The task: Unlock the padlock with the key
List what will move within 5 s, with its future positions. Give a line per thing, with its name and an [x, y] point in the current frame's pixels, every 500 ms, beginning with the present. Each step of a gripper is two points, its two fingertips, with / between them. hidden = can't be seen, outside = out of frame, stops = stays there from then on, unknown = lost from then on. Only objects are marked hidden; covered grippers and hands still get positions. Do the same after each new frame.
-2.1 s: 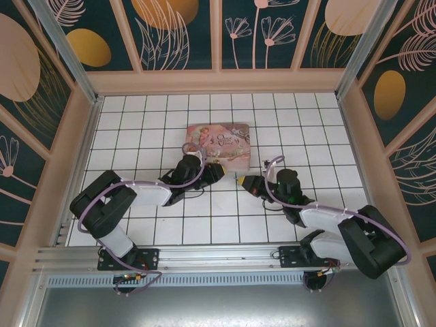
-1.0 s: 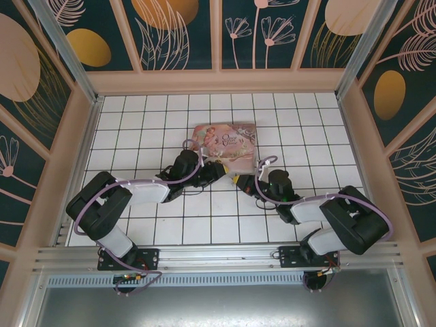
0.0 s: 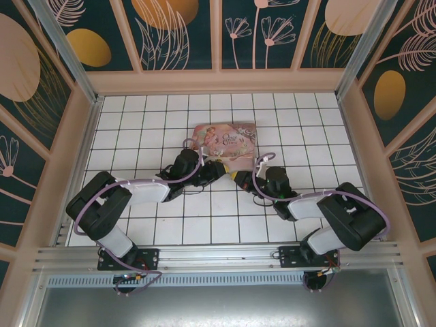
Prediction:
robot's right gripper: [233, 175]/[233, 175] [233, 173]/[233, 173] [232, 173]/[232, 173] [232, 174]/[232, 174] [232, 173]/[232, 173] [232, 172]/[233, 172] [238, 171]/[238, 171] stops

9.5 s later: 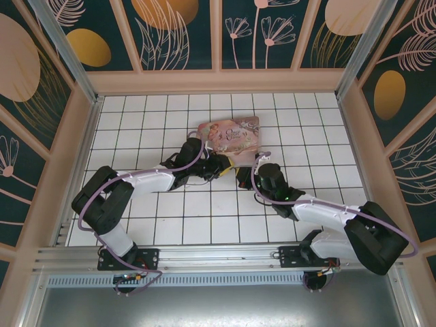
robot's left gripper: [230, 168]/[232, 165] [230, 168]/[232, 165] [229, 167]/[232, 165] [230, 167]/[232, 164] [230, 166]/[232, 163] [230, 166]/[232, 163] [230, 167]/[232, 164] [230, 167]/[232, 164] [230, 168]/[233, 165] [230, 169]/[233, 166] [220, 167]/[224, 166]

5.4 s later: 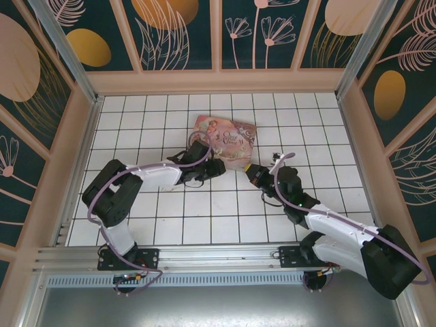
robot's left gripper: [212, 173]/[222, 169] [210, 156]/[223, 151] [222, 155]/[227, 151] [224, 154]/[227, 151] [225, 153]/[225, 153] [224, 152]/[224, 152] [228, 148]/[229, 148] [233, 148]/[234, 148] stops
robot's right gripper: [247, 167]/[247, 167] [239, 161]/[239, 161] [235, 155]/[235, 155] [229, 155]/[229, 155] [229, 155]/[230, 158] [241, 139]/[254, 151] [242, 142]/[250, 150] [239, 148]/[242, 149] [239, 152]/[240, 152] [234, 154]/[235, 155] [236, 153]/[237, 153]

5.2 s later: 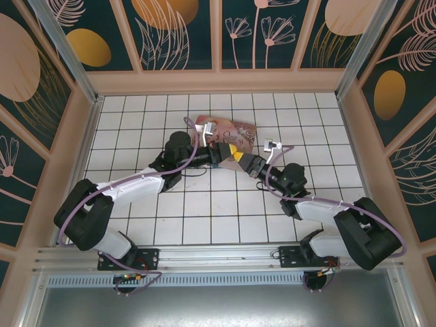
robot's left gripper: [235, 149]/[236, 149] [234, 148]/[234, 148] [232, 147]/[232, 147] [225, 147]/[231, 144] [208, 150]/[220, 147] [204, 169]/[215, 170] [205, 166]/[216, 169] [209, 164]/[220, 167] [211, 162]/[221, 166] [215, 161]/[225, 165] [218, 161]/[227, 165]
robot's right gripper: [236, 153]/[237, 153] [235, 151]/[235, 151] [233, 150]/[233, 150] [235, 149]/[235, 149] [237, 152]/[237, 152] [241, 144]/[241, 144] [235, 137]/[235, 137] stops

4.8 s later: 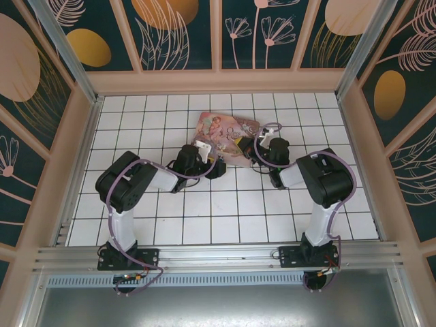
robot's left gripper: [217, 161]/[226, 165] [220, 161]/[229, 165] [222, 161]/[231, 164] [223, 160]/[232, 164] [225, 159]/[233, 162] [225, 160]/[233, 163] [225, 161]/[232, 163] [225, 160]/[230, 161] [226, 159]/[228, 159] [227, 158]/[228, 158] [227, 155]/[228, 154]
robot's right gripper: [236, 140]/[236, 140] [236, 140]/[236, 140] [236, 140]/[236, 140] [236, 140]/[236, 140] [236, 140]/[236, 140] [236, 140]/[236, 140] [236, 140]/[236, 140] [236, 140]/[236, 140] [237, 141]/[237, 141] [240, 141]/[240, 141] [242, 173]/[242, 173]

